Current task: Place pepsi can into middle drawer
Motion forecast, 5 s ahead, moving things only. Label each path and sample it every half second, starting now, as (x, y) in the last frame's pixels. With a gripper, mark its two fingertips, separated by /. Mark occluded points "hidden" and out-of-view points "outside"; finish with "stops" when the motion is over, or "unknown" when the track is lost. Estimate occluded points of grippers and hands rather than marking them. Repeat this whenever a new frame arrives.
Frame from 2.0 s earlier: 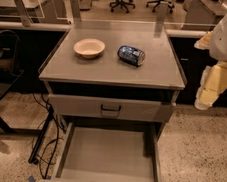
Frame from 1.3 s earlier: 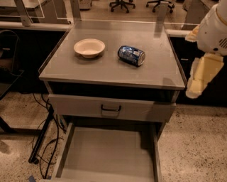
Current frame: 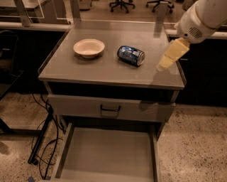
blue pepsi can: (131, 56) (131, 56) (131, 56) (131, 56) (131, 56) (131, 56) (131, 56) (130, 55) (128, 52) (129, 50) (128, 49)
robot gripper with yellow fingers: (160, 69)/(175, 27) (153, 64)/(169, 27) (147, 60)/(164, 26) (139, 56)/(158, 28) (136, 54)/(155, 30) (135, 59)/(152, 35) (132, 66)/(149, 41) (128, 63)/(143, 43) (128, 60)/(140, 45) (130, 58)/(138, 46) (131, 57)/(137, 45)

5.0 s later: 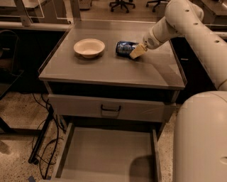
blue pepsi can: (128, 49) (128, 49) (132, 46) (138, 42) (145, 40) (147, 46) (149, 49) (150, 60) (155, 77) (150, 88) (145, 115)
robot gripper with yellow fingers: (131, 57)/(137, 45) (131, 57)/(138, 45) (135, 53)/(142, 42) (142, 50)/(149, 38) (149, 48)/(157, 36) (152, 54)/(160, 41) (153, 57)/(161, 44) (155, 68)/(164, 54) (160, 87)/(170, 71) (157, 99)/(167, 81) (153, 126)/(161, 106)

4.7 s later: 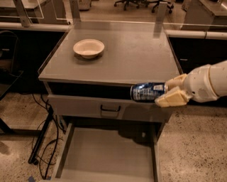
blue pepsi can: (149, 92) (143, 126) (139, 139) (135, 144) (129, 150) (123, 148) (121, 147) (120, 146) (120, 147) (119, 148) (118, 149)
robot gripper with yellow fingers: (156, 102)/(165, 84) (151, 138)/(159, 116) (148, 151)/(155, 129) (142, 155)/(150, 134) (135, 161)/(143, 141) (129, 158)/(137, 140) (126, 157)/(133, 140) (124, 156)/(131, 140) (123, 155)/(130, 141) (122, 156)/(129, 144) (120, 157)/(128, 145)

